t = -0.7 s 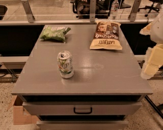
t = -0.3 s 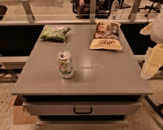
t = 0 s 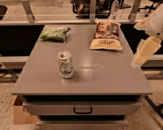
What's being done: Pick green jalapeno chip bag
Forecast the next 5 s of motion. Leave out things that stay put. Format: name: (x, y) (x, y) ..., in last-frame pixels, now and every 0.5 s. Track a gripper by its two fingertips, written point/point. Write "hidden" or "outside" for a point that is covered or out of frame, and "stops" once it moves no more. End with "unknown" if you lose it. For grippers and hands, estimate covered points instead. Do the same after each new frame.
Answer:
robot gripper: (134, 65)/(135, 27) (118, 51)/(120, 22) (105, 45)/(110, 20) (94, 43)/(103, 21) (83, 41)/(96, 21) (73, 43)/(90, 25) (65, 43)/(81, 27) (59, 44)/(74, 30) (55, 43)/(68, 30) (53, 40)/(62, 32) (59, 36)/(63, 32)

